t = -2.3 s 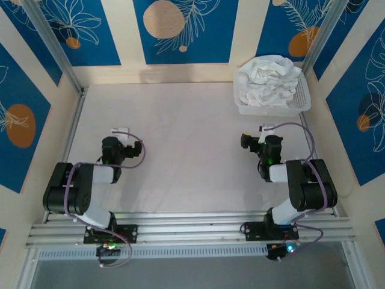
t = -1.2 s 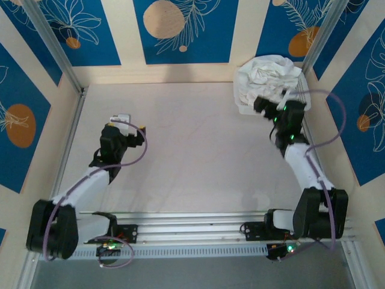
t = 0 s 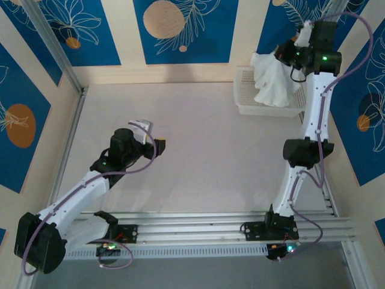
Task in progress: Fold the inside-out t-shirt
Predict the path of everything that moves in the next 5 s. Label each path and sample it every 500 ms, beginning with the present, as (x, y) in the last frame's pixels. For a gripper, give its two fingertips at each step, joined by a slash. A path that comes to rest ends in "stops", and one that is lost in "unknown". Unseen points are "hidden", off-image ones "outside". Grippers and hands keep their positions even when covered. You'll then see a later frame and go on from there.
white t-shirt: (276, 78) (231, 108) (198, 159) (191, 179) (191, 179) (190, 179) (190, 178) (189, 177) (187, 175) (188, 176) (190, 161)
robot's left gripper: (150, 134)/(164, 139) (150, 121)/(165, 127) (146, 130)/(163, 135) (186, 145)/(198, 151) (209, 154)/(218, 159) (193, 146)/(194, 146) (196, 152)/(203, 155) (179, 150)/(179, 150) (146, 146)/(155, 146) (180, 148)/(189, 151) (174, 152)/(174, 153)
robot's right gripper: (276, 53)/(276, 53) (264, 12)/(264, 12) (219, 89)/(235, 88) (245, 151)/(260, 156) (232, 188)/(240, 193) (238, 175)/(238, 175) (237, 174)/(237, 174) (237, 168)/(238, 168) (239, 167)/(239, 167) (237, 167)/(237, 167) (238, 164)/(239, 164)

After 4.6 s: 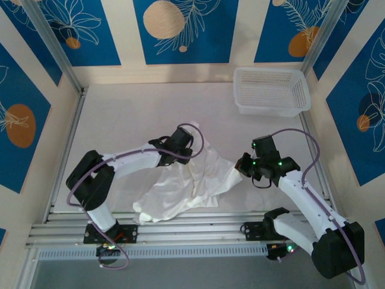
white t-shirt: (188, 176) (191, 158) (183, 131) (183, 129) (189, 144) (184, 146) stops
robot's left gripper: (177, 150)/(187, 153) (169, 145)/(169, 145) (55, 76)/(56, 76) (23, 81)/(23, 81) (83, 55)/(83, 55) (102, 73)/(120, 73) (148, 110)/(158, 111) (178, 162)/(187, 175) (181, 160)/(189, 177) (183, 162)/(191, 179) (201, 177)/(205, 196)
robot's right gripper: (237, 167)/(237, 167) (241, 156)/(241, 156) (305, 87)/(305, 87) (354, 71)/(355, 71) (278, 37)/(279, 37) (242, 62)/(259, 60) (238, 105)/(252, 105) (234, 182)/(247, 191) (232, 187)/(242, 195) (231, 184)/(237, 189) (232, 183)/(232, 183)

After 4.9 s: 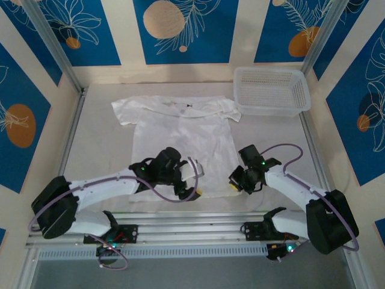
white t-shirt: (182, 146) (182, 146) (182, 146) (182, 146) (182, 146) (182, 146) (182, 144) (182, 141) (182, 136) (185, 128) (183, 129)
robot's left gripper: (196, 174)/(201, 193) (218, 177)/(222, 198) (211, 169)/(219, 183) (191, 164)/(200, 178) (176, 168)/(187, 182) (172, 173)/(176, 177) (184, 165)/(184, 165) (185, 146)/(185, 146) (195, 126)/(195, 126) (203, 108)/(203, 109) (227, 100)/(227, 100)
robot's right gripper: (232, 185)/(232, 185) (233, 177)/(233, 177) (234, 175)/(234, 175) (236, 175)/(236, 175) (236, 176)/(237, 176) (237, 176)/(237, 176) (216, 165)/(220, 165) (180, 164)/(180, 163) (186, 135)/(186, 135) (183, 138)/(184, 137) (178, 132)/(178, 132)

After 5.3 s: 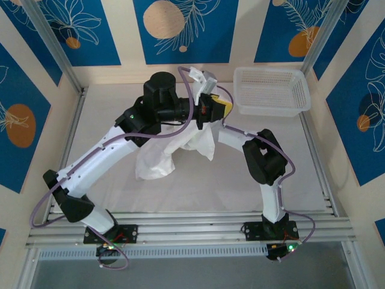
white t-shirt: (177, 134) (183, 148) (182, 148) (184, 152) (187, 148) (191, 147) (196, 149) (200, 151) (199, 151) (202, 153) (203, 154)
robot's left gripper: (232, 107)/(232, 107) (239, 122)/(240, 122) (233, 122)/(234, 123) (226, 121)/(226, 122) (152, 105)/(153, 105) (149, 137)/(160, 136) (195, 129)/(204, 137) (197, 139)/(197, 139) (157, 136)/(157, 136) (187, 127)/(195, 134) (203, 135)/(204, 136)
robot's right gripper: (179, 134)/(179, 134) (180, 139)/(186, 139) (178, 144)/(191, 138) (183, 143)/(183, 143) (184, 135)/(184, 135) (199, 126)/(200, 126) (202, 125)/(203, 125) (202, 126)/(202, 126) (208, 130)/(208, 130) (209, 125)/(209, 125) (208, 126)/(208, 126)

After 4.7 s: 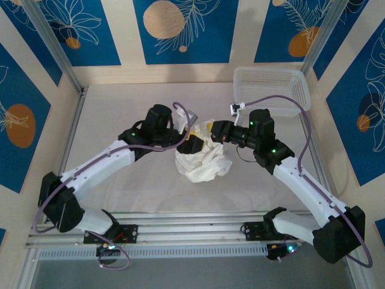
white t-shirt: (203, 153) (203, 155) (203, 158) (203, 160) (203, 162) stops
robot's left gripper: (197, 137)/(205, 144) (200, 125)/(200, 125) (194, 112)/(194, 112) (184, 103)/(184, 103) (164, 115)/(170, 115) (190, 127)/(199, 141) (199, 129)/(199, 129) (196, 120)/(196, 120) (197, 121)/(197, 121) (187, 123)/(187, 123) (180, 126)/(188, 134)
robot's right gripper: (208, 125)/(209, 126) (218, 125)/(218, 125) (212, 140)/(222, 137) (209, 135)/(209, 135) (219, 133)/(219, 133) (211, 133)/(211, 133) (209, 135)/(209, 135) (220, 137)/(227, 135) (193, 136)/(201, 129) (194, 137)/(194, 137) (204, 131)/(204, 131)

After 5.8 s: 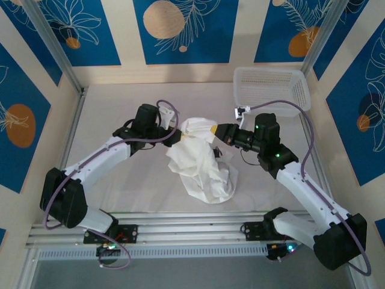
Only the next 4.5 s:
robot's left gripper: (180, 134)/(181, 134) (172, 127)/(182, 133) (196, 132)/(200, 139) (199, 125)/(199, 125) (195, 113)/(196, 113) (193, 116)/(193, 116) (182, 114)/(187, 117) (181, 128)/(190, 134) (191, 130)/(199, 134) (199, 138)/(199, 139)
robot's right gripper: (213, 128)/(213, 128) (214, 126)/(215, 126) (209, 127)/(209, 127) (209, 129)/(209, 129) (201, 144)/(207, 140) (191, 125)/(191, 125) (201, 131)/(201, 131) (210, 137)/(210, 137) stops

